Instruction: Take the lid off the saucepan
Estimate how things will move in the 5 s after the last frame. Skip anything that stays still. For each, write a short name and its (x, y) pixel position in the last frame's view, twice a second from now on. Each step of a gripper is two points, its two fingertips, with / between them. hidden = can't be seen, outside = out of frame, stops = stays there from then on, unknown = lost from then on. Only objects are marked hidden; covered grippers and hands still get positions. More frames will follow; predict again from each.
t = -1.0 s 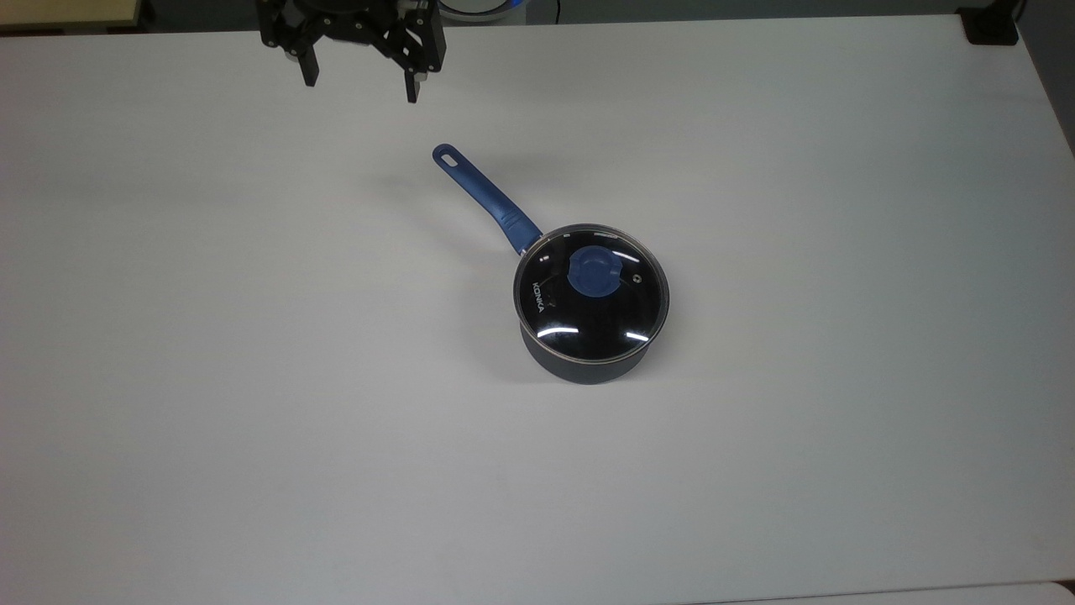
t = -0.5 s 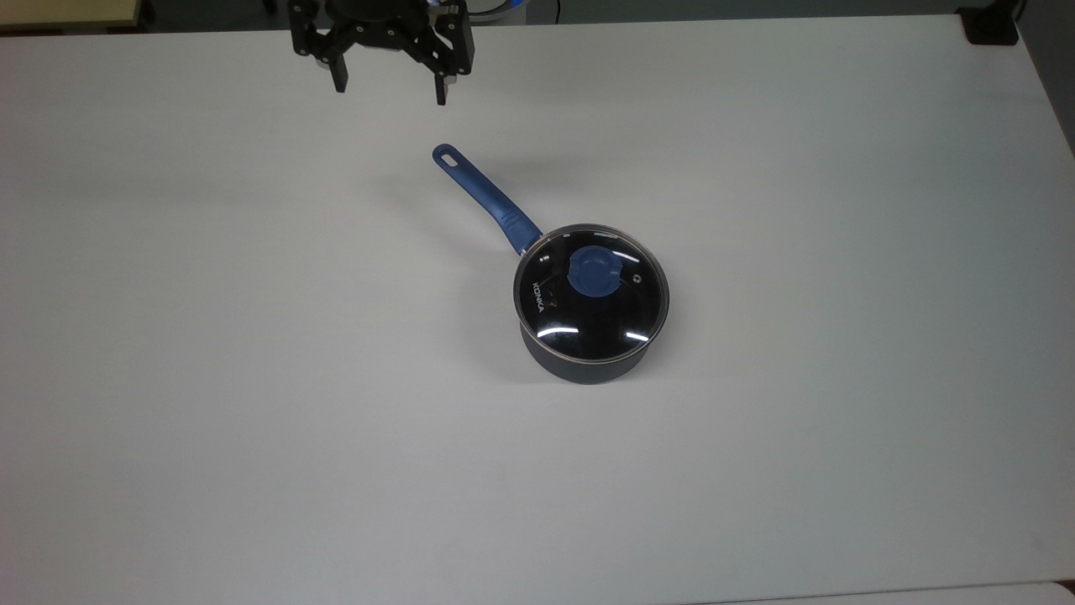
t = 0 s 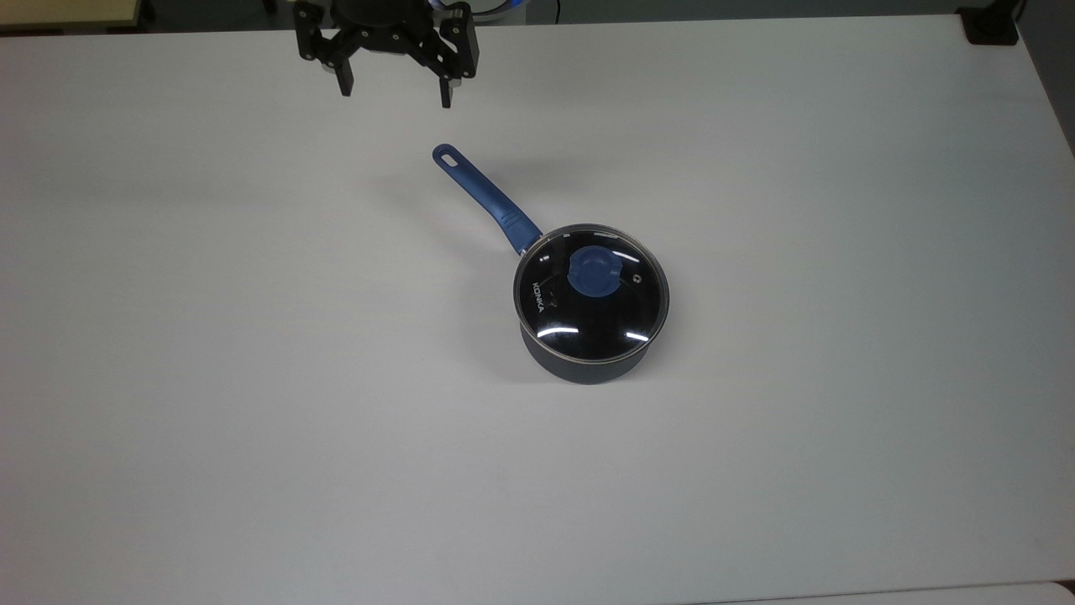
glass lid with blue knob: (591, 292) (591, 292) (591, 292) (591, 292) (593, 294) (566, 255) (402, 228) (341, 255) (355, 234) (361, 230) (364, 232)
gripper: (354, 89)/(444, 100) (453, 172)/(539, 181) (539, 258)/(622, 262) (565, 271)/(633, 273) (571, 274)/(623, 275) (544, 234)/(601, 237) (374, 199)/(431, 204) (304, 231)/(355, 235) (327, 213)/(375, 213) (334, 211)/(381, 211) (334, 213)/(387, 212)

